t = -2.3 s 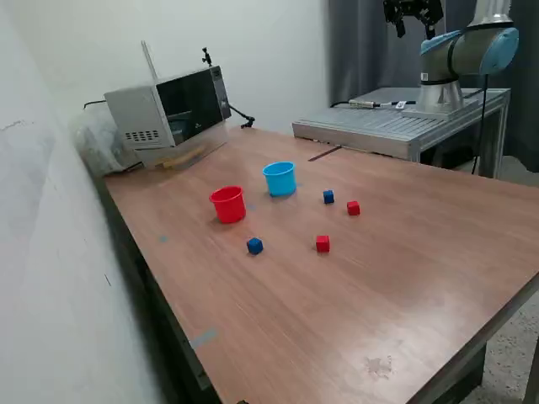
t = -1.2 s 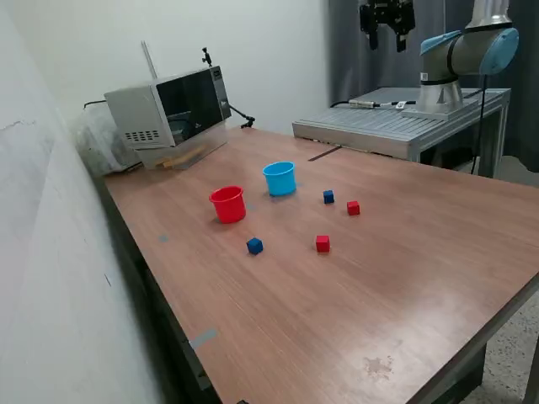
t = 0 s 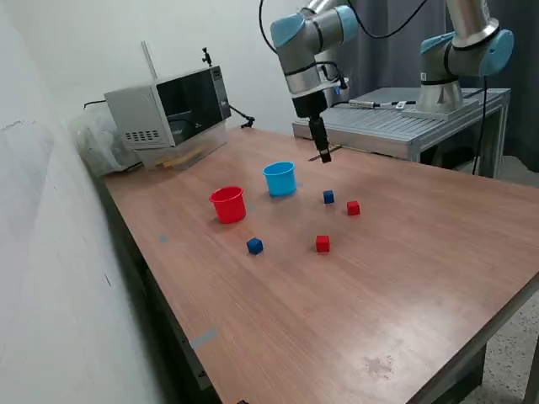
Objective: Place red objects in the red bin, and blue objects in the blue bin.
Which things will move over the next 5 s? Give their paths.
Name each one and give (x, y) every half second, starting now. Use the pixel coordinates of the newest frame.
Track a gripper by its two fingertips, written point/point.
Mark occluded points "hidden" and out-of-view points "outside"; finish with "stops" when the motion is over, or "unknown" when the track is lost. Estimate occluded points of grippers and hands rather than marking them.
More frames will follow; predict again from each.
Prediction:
blue cube: (328, 197) (328, 197) (328, 197) (328, 197) (328, 197) (328, 199) (311, 179) hidden hidden hidden hidden
gripper: (326, 149)/(329, 161) (325, 173)/(326, 188) (324, 184)/(329, 198) (329, 187)/(336, 200) (328, 187)/(335, 200) (333, 198)/(333, 198) (317, 182)/(317, 182) (288, 146)/(288, 146) (274, 145)/(274, 145) (279, 162)/(279, 162) (264, 143)/(266, 155)

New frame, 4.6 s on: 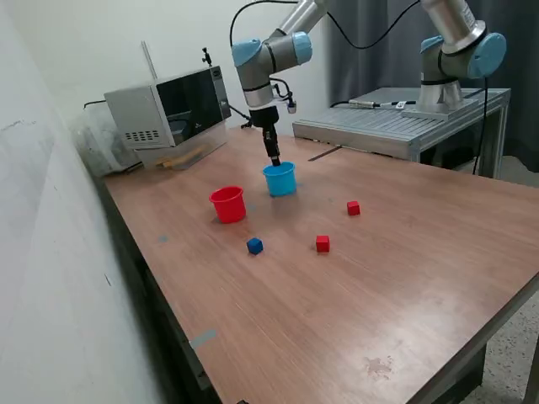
blue cube: (254, 246) (254, 246) (254, 246) (254, 246) (254, 246) (254, 246) (254, 246) (246, 226) (262, 184) (275, 153) (277, 151)
gripper: (278, 162)/(278, 162) (261, 139)/(265, 150) (250, 138)/(260, 145) (244, 187)/(265, 194) (238, 225)/(264, 233) (241, 238)/(268, 246) (252, 248)/(262, 251) (247, 236)/(247, 236) (263, 178)/(263, 178) (275, 154)/(275, 154) (278, 154)/(278, 154)

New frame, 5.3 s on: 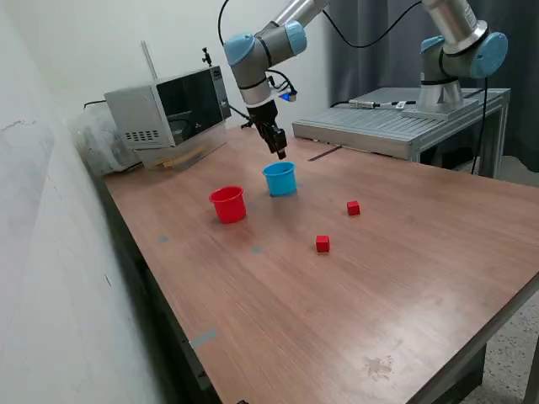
red cube: (353, 208) (353, 208) (353, 208) (353, 208) (353, 208) (353, 208) (354, 209) (341, 196) (300, 167) (250, 155) (223, 170)
gripper: (280, 156)/(280, 156) (282, 146)/(300, 156) (323, 149)/(343, 158) (345, 163)/(357, 172) (351, 189)/(361, 203) (354, 195)/(364, 210) (359, 207)/(362, 212) (350, 202)/(350, 202) (309, 170)/(309, 170) (250, 153)/(250, 153) (222, 171)/(222, 171)

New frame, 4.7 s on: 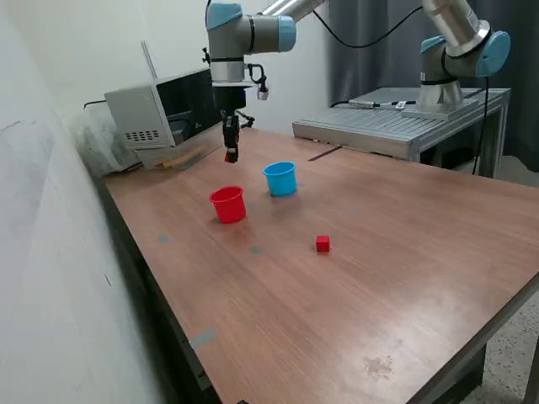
red cube: (231, 157) (217, 178) (219, 189) hidden hidden hidden hidden hidden hidden hidden hidden
gripper: (235, 160)/(235, 160) (220, 181)/(220, 181) (221, 190)/(221, 190) (222, 170)/(218, 182) (254, 167)/(260, 179) (281, 176)/(295, 187) (292, 205)/(305, 221) (320, 225)/(330, 245) (335, 230)/(347, 250) (319, 231)/(341, 247) (298, 227)/(335, 233)

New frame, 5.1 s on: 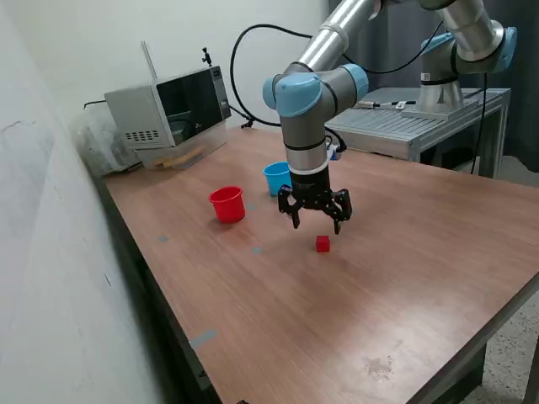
red cube: (323, 243) (323, 243) (323, 243) (323, 243) (325, 243) (276, 200) (246, 174) hidden hidden hidden hidden
gripper: (300, 227)/(338, 232) (320, 234)/(361, 235) (314, 235)/(355, 236) (313, 239)/(353, 241) (328, 244)/(328, 244) (292, 207)/(292, 207) (229, 165)/(229, 165) (216, 171)/(216, 171) (217, 184)/(217, 184) (214, 171)/(232, 182) (254, 127)/(270, 136)

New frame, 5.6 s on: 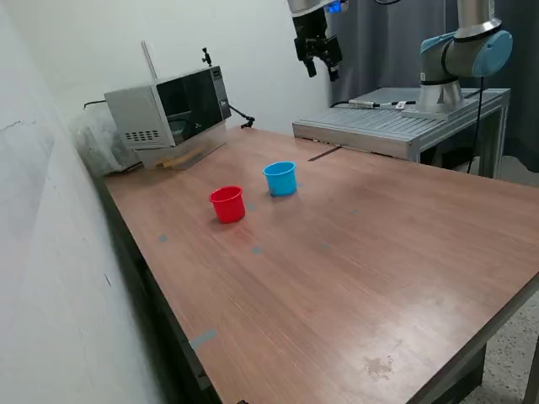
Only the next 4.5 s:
gripper: (315, 76)/(335, 79) (357, 49)/(380, 50) (373, 34)/(396, 33) stops

